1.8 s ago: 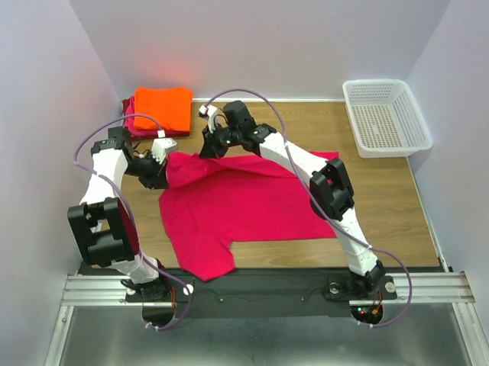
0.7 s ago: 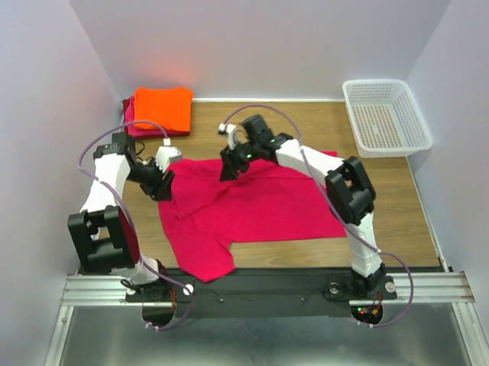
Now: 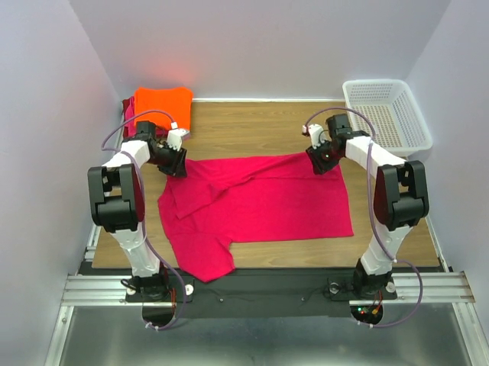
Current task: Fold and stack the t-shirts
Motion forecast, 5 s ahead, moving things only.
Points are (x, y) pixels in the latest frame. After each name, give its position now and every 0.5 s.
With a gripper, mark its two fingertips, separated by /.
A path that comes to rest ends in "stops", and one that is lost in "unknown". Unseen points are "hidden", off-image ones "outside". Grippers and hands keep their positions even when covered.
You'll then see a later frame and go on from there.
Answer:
robot's left gripper: (181, 173)/(187, 176) (179, 175)/(185, 178) (179, 175)/(185, 178) (179, 175)/(185, 178) (179, 175)/(185, 178) (179, 176)/(182, 177) (179, 176)/(181, 176) (178, 175)/(185, 179) (205, 172)/(210, 178) (219, 189)/(221, 193) (226, 200)/(228, 206)
robot's right gripper: (315, 173)/(320, 169) (325, 176)/(329, 171) (327, 182)/(330, 178) (329, 181)/(331, 178) (331, 181)/(334, 177) (337, 174)/(337, 174) (343, 174)/(343, 174) (335, 173)/(339, 167) (320, 149)/(324, 147) (317, 160)/(320, 158) (315, 160)/(318, 158)

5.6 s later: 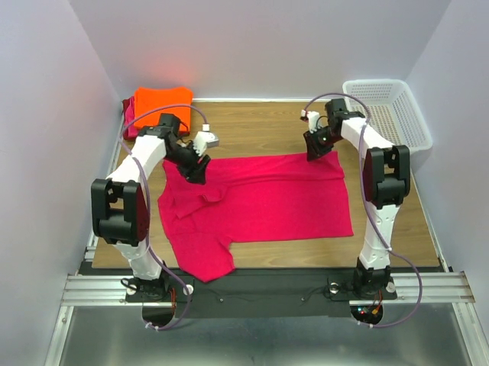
bright pink t-shirt: (246, 205) (246, 205) (246, 205) (246, 205) (246, 205) (246, 205) (242, 185) stops
robot's left gripper: (202, 175)/(207, 184) (200, 185)/(202, 196) (207, 196)/(207, 199) (213, 212)/(213, 213) (207, 193)/(208, 198) (179, 170)/(182, 172) (176, 149)/(181, 151) (173, 170)/(178, 178) (173, 198)/(177, 207) (172, 199)/(176, 208) (173, 207)/(177, 216)
robot's right gripper: (307, 161)/(310, 159) (304, 160)/(306, 158) (305, 160)/(308, 158) (305, 160)/(308, 158) (309, 160)/(312, 158) (321, 160)/(323, 159) (315, 143)/(324, 138) (327, 161)/(334, 154) (338, 213)/(341, 205) stops

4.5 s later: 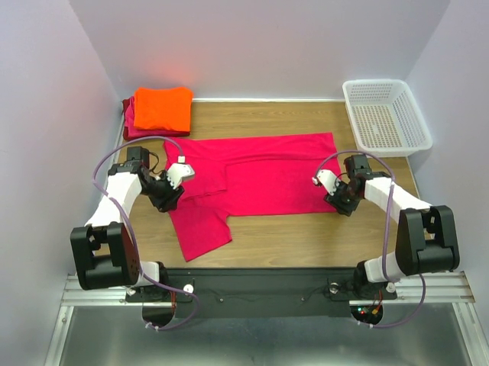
bright pink t-shirt: (242, 185) (242, 185) (242, 184) (242, 184) (247, 177) (250, 170) (251, 169) (251, 168) (252, 169) (253, 175) (254, 181)
robot's left gripper: (172, 199)/(176, 208) (173, 207)/(177, 216) (181, 221)/(184, 231) (178, 224)/(178, 224) (174, 207)/(174, 207) (178, 172)/(178, 172) (179, 164)/(181, 168) (165, 177)/(171, 182) (168, 193)/(169, 194) (168, 210)/(168, 210) (167, 203)/(172, 207)
robot's right gripper: (339, 213)/(343, 206) (339, 213)/(342, 207) (342, 208)/(342, 208) (345, 208)/(345, 208) (351, 200)/(351, 200) (345, 167)/(345, 167) (337, 165)/(340, 159) (336, 173)/(345, 165) (335, 182)/(341, 179) (344, 191)/(346, 190) (312, 167)/(318, 164)

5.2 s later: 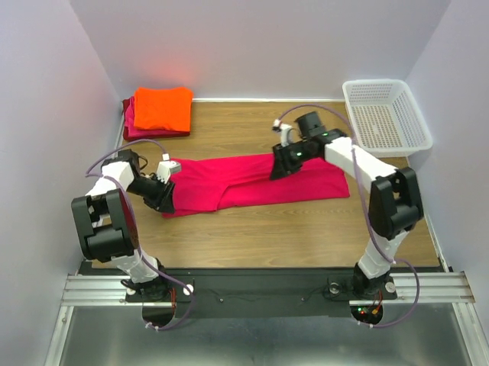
robot's left gripper: (170, 208)/(175, 212) (172, 211)/(177, 213) (174, 208)/(179, 210) (173, 205)/(178, 207) (173, 205)/(178, 207) (171, 206)/(177, 208) (172, 207)/(177, 209) (172, 206)/(176, 208) (171, 205)/(176, 207) (170, 188)/(176, 192) (191, 189)/(198, 194)
robot's right gripper: (270, 179)/(275, 177) (221, 206)/(227, 204) (209, 212)/(217, 211) (211, 210)/(211, 210) (210, 197)/(210, 197) (211, 185)/(211, 185) (211, 185)/(211, 185) (217, 178)/(217, 178) (226, 181)/(227, 181) (248, 171)/(251, 170) (316, 178)/(318, 177)

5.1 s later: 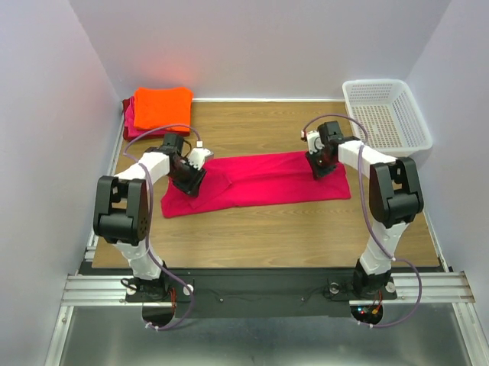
bright pink t-shirt: (255, 181) (274, 179) (274, 178) (268, 184) (262, 189) (257, 194) (257, 194) (262, 183) (265, 175) stops
robot's left gripper: (191, 191)/(197, 195) (214, 144)/(219, 149) (214, 138)/(217, 139) (218, 150)/(218, 150) (223, 136)/(227, 138) (221, 134)/(225, 135) (224, 149)/(228, 150) (222, 150)/(227, 151) (225, 148)/(229, 149) (242, 149)/(245, 150) (246, 151)/(248, 151)
robot's right gripper: (318, 179)/(320, 178) (329, 211)/(331, 209) (329, 200)/(329, 200) (317, 220)/(317, 219) (242, 221)/(243, 218) (256, 153)/(258, 152) (244, 137)/(246, 136) (260, 130)/(263, 130) (267, 126)/(275, 126) (268, 125)/(274, 124) (267, 129)/(272, 128)

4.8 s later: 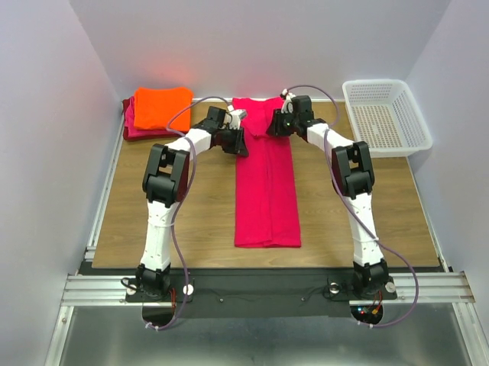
bright pink t-shirt: (266, 175) (267, 169) (266, 169) (266, 169) (266, 169) (266, 169) (265, 166) (264, 168) (264, 173) (263, 166) (262, 161)
robot's left gripper: (247, 154)/(249, 154) (241, 143)/(248, 145) (215, 95)/(234, 114) (229, 203)/(229, 224) (247, 226)/(244, 242) (247, 232)/(245, 243) (248, 229)/(248, 229) (252, 233)/(252, 233) (249, 210)/(249, 210) (246, 168)/(246, 168) (243, 144)/(244, 154)
robot's right gripper: (267, 132)/(273, 132) (263, 126)/(275, 125) (277, 103)/(295, 85) (295, 223)/(297, 202) (299, 245)/(296, 230) (295, 241)/(293, 232) (293, 227)/(293, 227) (292, 231)/(292, 231) (295, 222)/(295, 222) (287, 172)/(287, 172) (285, 164)/(286, 147)

